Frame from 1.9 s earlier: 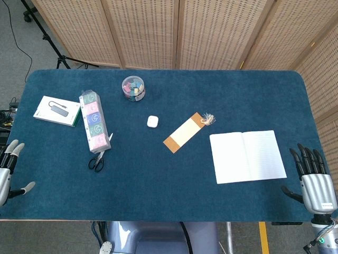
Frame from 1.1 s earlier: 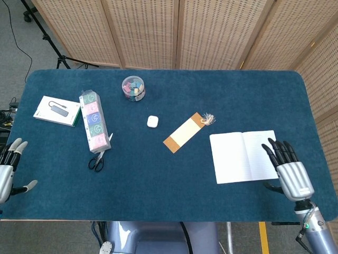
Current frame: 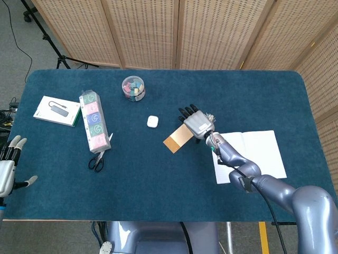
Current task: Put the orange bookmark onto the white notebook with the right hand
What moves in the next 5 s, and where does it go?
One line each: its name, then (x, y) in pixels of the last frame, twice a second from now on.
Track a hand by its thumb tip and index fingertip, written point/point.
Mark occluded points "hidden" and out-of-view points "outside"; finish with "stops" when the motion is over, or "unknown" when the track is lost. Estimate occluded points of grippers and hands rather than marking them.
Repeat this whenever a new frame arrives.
orange bookmark with tassel: (185, 132) (185, 132) (187, 134) (190, 135) (207, 134) (245, 133) (263, 141) (261, 147) (269, 149) (267, 151) (261, 153)
left hand: (37, 177)/(26, 139) (40, 177)/(31, 140) (41, 177)/(32, 140) (42, 178)/(34, 140) (45, 180)/(38, 142) (50, 183)/(46, 145) (54, 185)/(51, 147) stops
right hand: (196, 142)/(179, 117) (194, 141)/(180, 117) (193, 139)/(179, 119) (193, 139)/(180, 120) (208, 139)/(192, 119) (239, 141)/(221, 121) (253, 147)/(236, 133) (252, 153)/(233, 141) (258, 155)/(240, 144) (257, 157)/(239, 146) (252, 159)/(235, 148)

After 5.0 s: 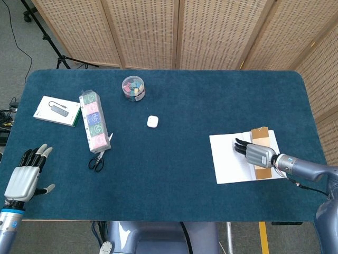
orange bookmark with tassel: (261, 153) (259, 156) (259, 156) (259, 156) (259, 156) (259, 156) (259, 156) (259, 156) (258, 156) (253, 156) (253, 157)
left hand: (54, 185)/(52, 148) (54, 185)/(52, 148) (54, 186)/(51, 148) (50, 191)/(46, 151) (47, 191)/(40, 150) stops
right hand: (252, 159)/(235, 148) (247, 158)/(233, 147) (248, 158)/(233, 147) (267, 157)/(250, 138) (265, 157)/(253, 137) (259, 158)/(247, 140) (263, 157)/(253, 139) (264, 158)/(255, 141) (262, 160)/(253, 143) (259, 162)/(248, 143) (259, 164)/(246, 144)

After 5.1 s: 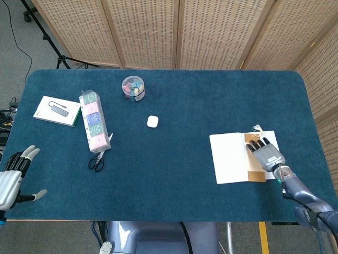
right hand: (260, 164)/(247, 145) (261, 165)/(247, 147) (261, 165)/(247, 146) (260, 163)/(246, 144) (260, 162)/(246, 143) (260, 162)/(246, 144) (260, 162)/(246, 144) (259, 162)/(245, 144) (258, 161)/(243, 139) (265, 167)/(255, 135) (274, 175)/(271, 137)

